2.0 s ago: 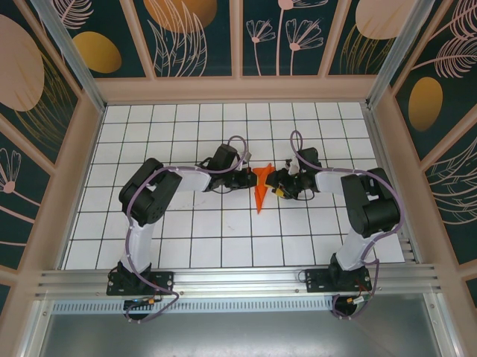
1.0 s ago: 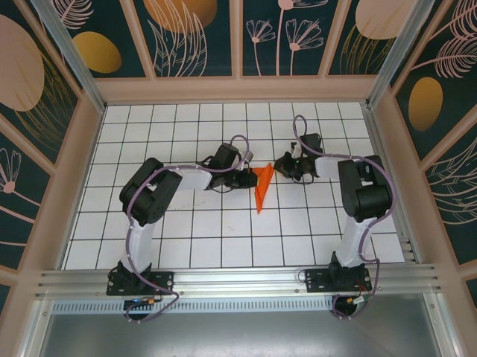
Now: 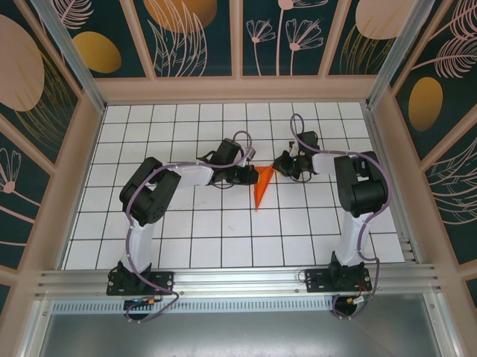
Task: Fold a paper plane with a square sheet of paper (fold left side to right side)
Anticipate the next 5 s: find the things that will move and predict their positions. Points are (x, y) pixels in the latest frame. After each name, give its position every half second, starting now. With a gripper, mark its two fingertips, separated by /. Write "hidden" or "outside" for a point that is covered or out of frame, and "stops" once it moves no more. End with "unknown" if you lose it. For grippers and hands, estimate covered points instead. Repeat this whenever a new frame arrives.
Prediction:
robot's left gripper: (258, 179)/(258, 179) (256, 180)/(256, 180) (255, 182)/(256, 182) (256, 182)/(256, 182) (255, 182)/(256, 182) (255, 182)/(255, 182) (255, 182)/(255, 182) (254, 182)/(255, 182) (244, 176)/(248, 176) (264, 191)/(267, 191) (261, 198)/(264, 198)
robot's right gripper: (273, 168)/(274, 169) (273, 168)/(273, 169) (272, 168)/(273, 169) (274, 157)/(276, 159) (260, 175)/(261, 176) (260, 177)/(261, 178) (261, 178)/(262, 179) stops

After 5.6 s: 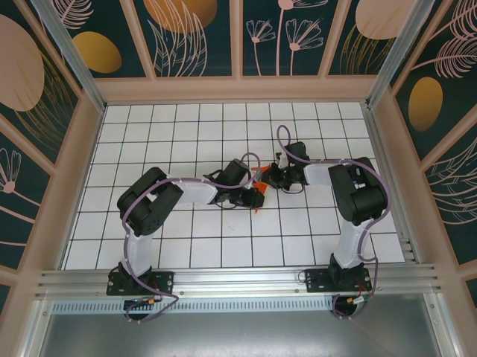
robot's left gripper: (261, 203)/(263, 204) (258, 208)/(260, 208) (256, 221)/(258, 222) (261, 202)/(263, 203) (260, 205)/(262, 205) (260, 205)/(261, 205) (260, 205)/(261, 205) (260, 204)/(261, 204) (260, 203)/(261, 203) stops
robot's right gripper: (262, 181)/(263, 182) (262, 181)/(263, 182) (261, 182)/(263, 183) (261, 182)/(263, 183) (261, 182)/(262, 183) (265, 179)/(266, 180) (259, 192)/(260, 192) (260, 190)/(260, 190) (264, 182)/(265, 182) (267, 175)/(268, 175) (274, 166)/(274, 166)

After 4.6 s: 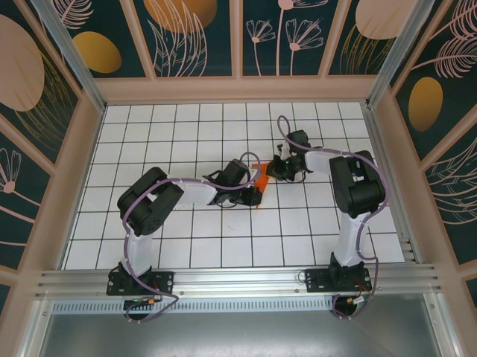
robot's left gripper: (260, 200)/(261, 200) (260, 200)/(261, 200) (260, 200)/(261, 200) (260, 200)/(261, 200) (260, 200)/(261, 200) (260, 200)/(261, 200) (259, 200)/(262, 200) (253, 210)/(257, 211) (236, 179)/(245, 181) (217, 164)/(232, 165) (206, 158)/(222, 158)
robot's right gripper: (267, 174)/(268, 174) (275, 164)/(275, 165) (280, 158)/(281, 159) (262, 166)/(263, 166) (265, 164)/(266, 164) (266, 163)/(267, 164) (270, 159)/(271, 159) (270, 156)/(273, 157) (278, 131)/(291, 135) (264, 174)/(275, 178) (265, 176)/(265, 176)

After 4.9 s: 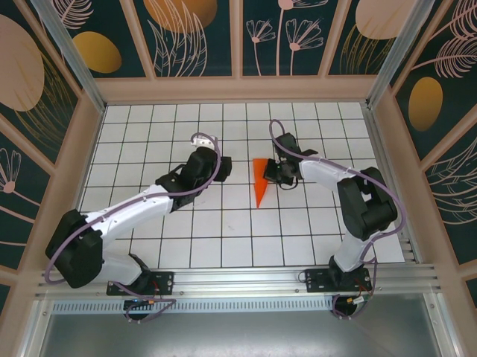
orange folded paper: (262, 177) (258, 181) (255, 183) (255, 183) (254, 183) (254, 183) (255, 183) (253, 182) (253, 175) (251, 163) (249, 158)
robot's left gripper: (210, 159)/(226, 159) (196, 158)/(215, 158) (193, 159)/(214, 158) (187, 160)/(214, 159) (186, 160)/(214, 158) (186, 160)/(214, 159) (186, 160)/(214, 159) (186, 161)/(214, 159) (186, 161)/(213, 159) (181, 162)/(209, 160) (181, 162)/(209, 161)
robot's right gripper: (268, 177)/(268, 177) (252, 173)/(252, 173) (264, 179)/(272, 182) (254, 185)/(263, 186) (251, 191)/(258, 191) (246, 183)/(256, 183) (248, 184)/(259, 184) (250, 189)/(259, 189) (253, 191)/(254, 191) (250, 166)/(250, 166) (248, 167)/(250, 167)

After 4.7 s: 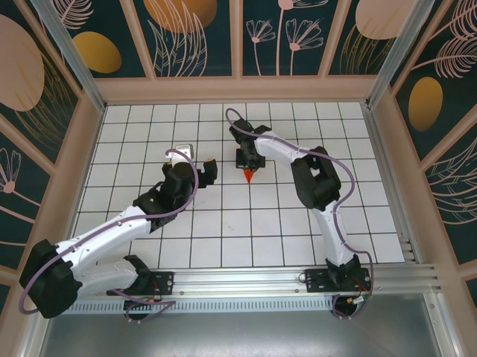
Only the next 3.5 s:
robot's left gripper: (181, 162)/(209, 160) (181, 162)/(209, 161) (181, 162)/(209, 161) (175, 159)/(203, 156) (123, 156)/(148, 142) (116, 175)/(143, 165) (124, 168)/(151, 162) (122, 167)/(149, 161)
robot's right gripper: (249, 167)/(249, 167) (247, 167)/(250, 167) (246, 169)/(252, 168) (246, 147)/(261, 146) (321, 149)/(348, 158) (339, 170)/(363, 181) (331, 160)/(355, 166) (321, 162)/(346, 166)

